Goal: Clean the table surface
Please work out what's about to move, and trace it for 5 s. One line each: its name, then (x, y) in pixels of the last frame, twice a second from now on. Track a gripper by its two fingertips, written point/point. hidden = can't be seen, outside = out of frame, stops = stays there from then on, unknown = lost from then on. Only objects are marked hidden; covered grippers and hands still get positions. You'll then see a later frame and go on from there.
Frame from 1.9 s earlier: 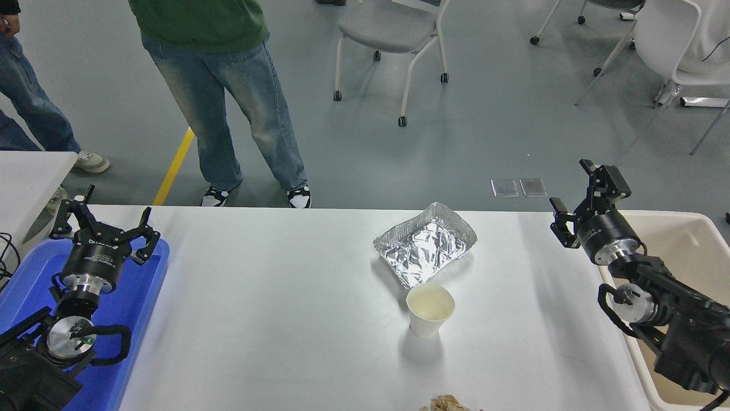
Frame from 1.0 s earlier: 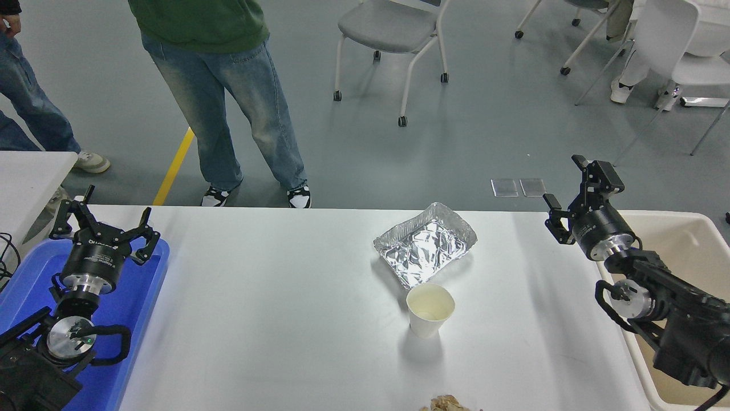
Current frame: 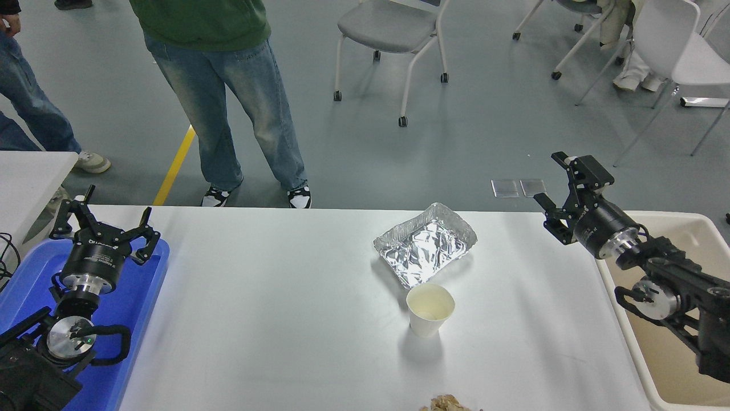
white paper cup: (429, 309) (429, 309) (429, 309) (429, 309) (429, 309) (429, 309) (429, 309) (429, 309) (429, 309) (436, 311) (441, 293)
robot's right gripper: (554, 150)/(536, 188) (508, 189)/(511, 216) (469, 261)/(488, 262) (445, 295)/(471, 283) (434, 285)/(464, 276) (438, 296)/(469, 286) (438, 309)/(472, 298) (433, 309)/(466, 302) (432, 310)/(452, 306) (442, 304)/(442, 304) (448, 291)/(448, 291)

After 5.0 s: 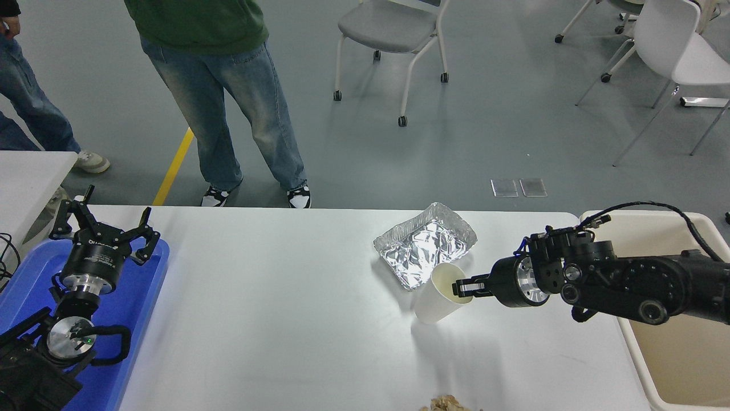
white paper cup: (441, 292) (463, 258) (507, 200) (523, 184) (543, 172) (599, 169) (655, 178) (688, 198) (690, 216) (679, 228) (676, 238)
robot's right gripper: (448, 291)/(448, 291) (470, 254)/(470, 254) (517, 194)/(517, 194) (538, 173)/(538, 173) (550, 170)/(550, 170) (616, 164)/(616, 164) (675, 178)/(675, 178) (707, 199)/(707, 199) (700, 221)/(700, 221) (690, 233)/(690, 233) (687, 243)/(687, 243)

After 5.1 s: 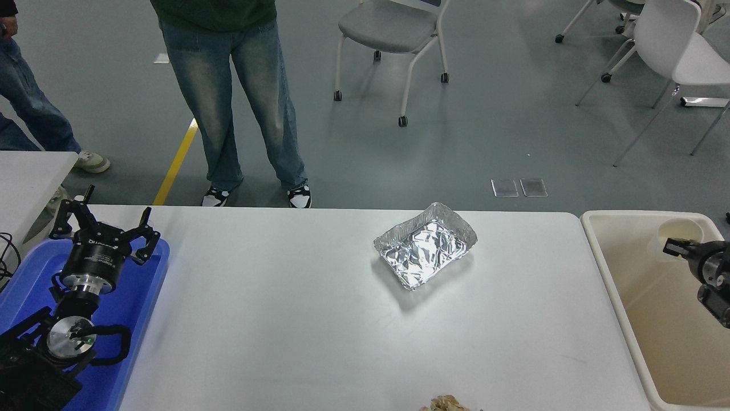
robot's right gripper: (687, 242)/(687, 242) (666, 242)/(699, 253) (655, 243)/(705, 261) (651, 235)/(700, 254) (641, 201)/(683, 225) (606, 155)/(634, 186) (556, 111)/(574, 146) (506, 106)/(517, 143) (482, 116)/(479, 159) (483, 122)/(463, 169) (487, 140)/(459, 182)

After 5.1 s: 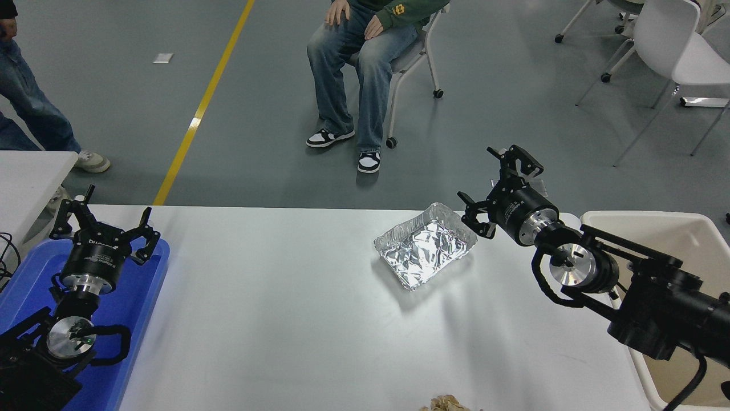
robot's right gripper: (492, 146)/(464, 186) (508, 160)/(478, 198) (519, 155)/(487, 192) (527, 153)/(494, 189) (539, 155)/(505, 190) (545, 139)/(516, 179) (505, 147)/(504, 186) (462, 195)/(489, 213) (444, 230)/(480, 237) (443, 247)/(483, 258) (432, 246)/(466, 269)

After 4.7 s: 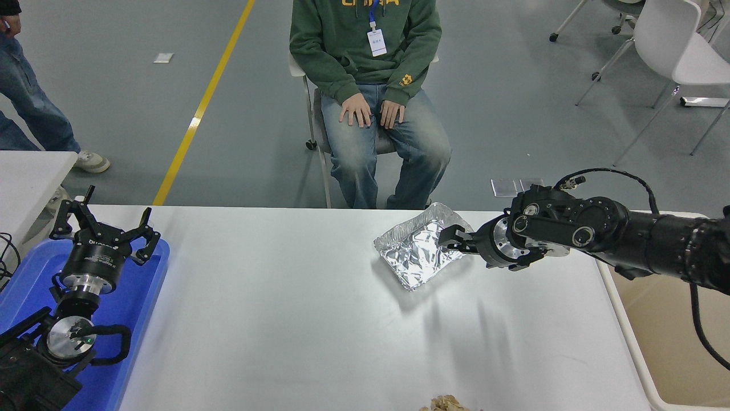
robot's right gripper: (440, 245)/(479, 261) (430, 246)/(462, 272) (426, 246)/(454, 273) (434, 249)/(460, 276) (451, 238)/(474, 265) (458, 238)/(480, 267) (442, 238)/(461, 266) (435, 242)/(451, 267) (436, 253)/(453, 274) (434, 265)/(438, 270) (430, 270)/(430, 270)

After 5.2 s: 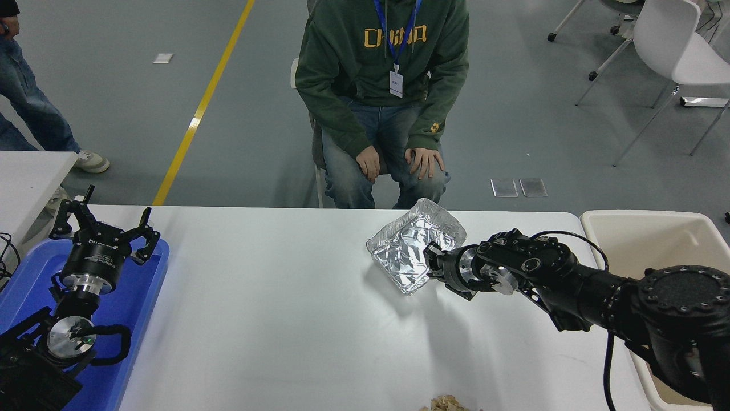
aluminum foil tray: (416, 245) (411, 239) (400, 214) (381, 183) (417, 132) (442, 115) (448, 116) (479, 113) (535, 110) (628, 131) (680, 171)
robot's right gripper: (426, 269)/(426, 269) (421, 263)/(421, 263) (409, 236)/(409, 236) (397, 204)/(397, 204) (441, 156)/(441, 156) (463, 142)/(463, 142) (463, 147)/(463, 147) (491, 144)/(491, 144) (564, 138)/(564, 138) (647, 163)/(647, 163) (700, 211)/(700, 211)

